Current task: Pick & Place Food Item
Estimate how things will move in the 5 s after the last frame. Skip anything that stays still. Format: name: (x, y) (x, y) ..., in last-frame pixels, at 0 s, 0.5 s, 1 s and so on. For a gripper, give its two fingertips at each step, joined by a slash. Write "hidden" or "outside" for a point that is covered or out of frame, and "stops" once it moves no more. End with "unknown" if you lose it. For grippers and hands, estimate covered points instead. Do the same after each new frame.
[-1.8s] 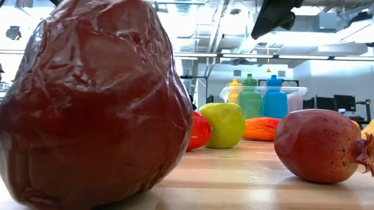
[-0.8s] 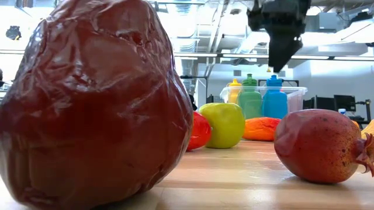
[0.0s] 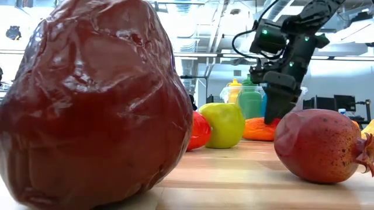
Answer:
orange-red wrinkled fruit: (264, 129) (259, 113) (239, 33) (227, 5) hidden hidden hidden hidden hidden hidden hidden
robot's right gripper: (265, 126)/(271, 127) (269, 138)/(271, 137) (235, 36)/(239, 48) outside outside outside outside outside/(238, 3) outside/(247, 17) (242, 7)/(243, 27) (243, 9)/(245, 28)

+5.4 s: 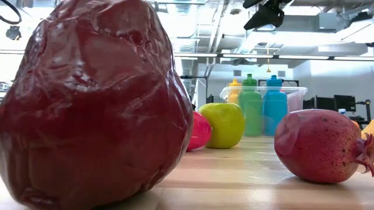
robot's right gripper: (243, 9)/(245, 28) outside outside (242, 74)/(239, 74) (227, 115)/(221, 112) (222, 109)/(222, 109) outside outside outside outside outside

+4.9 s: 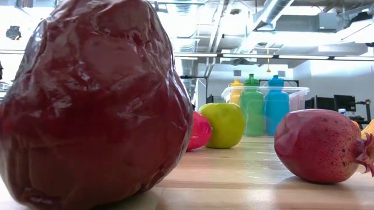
robot's left gripper: outside outside outside outside outside outside outside outside outside (168, 34)/(166, 7) (187, 111)/(191, 97)
robot's right gripper: outside outside outside outside outside outside outside outside outside outside/(271, 14) outside/(288, 12)

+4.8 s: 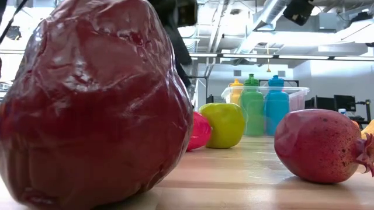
bright red pepper: (187, 131) (182, 131) hidden (174, 40) hidden hidden hidden hidden hidden hidden hidden
robot's left gripper: (190, 77)/(191, 55) (184, 123)/(188, 112) (170, 121)/(174, 112) (183, 41)/(189, 24) outside outside outside outside outside outside outside
robot's right gripper: outside/(285, 14) outside/(289, 13) outside outside (300, 3)/(299, 4) (296, 44)/(296, 44) (296, 46)/(296, 47) stops

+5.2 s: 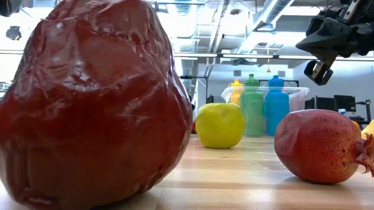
robot's left gripper: outside outside outside (136, 37)/outside (135, 78)/(84, 30) (109, 123)/(53, 89) (107, 128)/(62, 104) (130, 120)/(107, 103) (167, 40)/(160, 17) outside outside

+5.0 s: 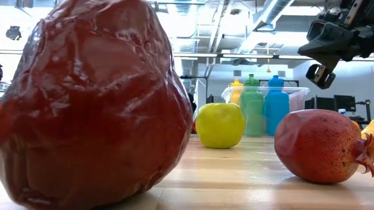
robot's left gripper: outside outside outside outside outside outside outside outside (208, 38)/(206, 17) (237, 84)/(239, 70) (228, 112)/(238, 109)

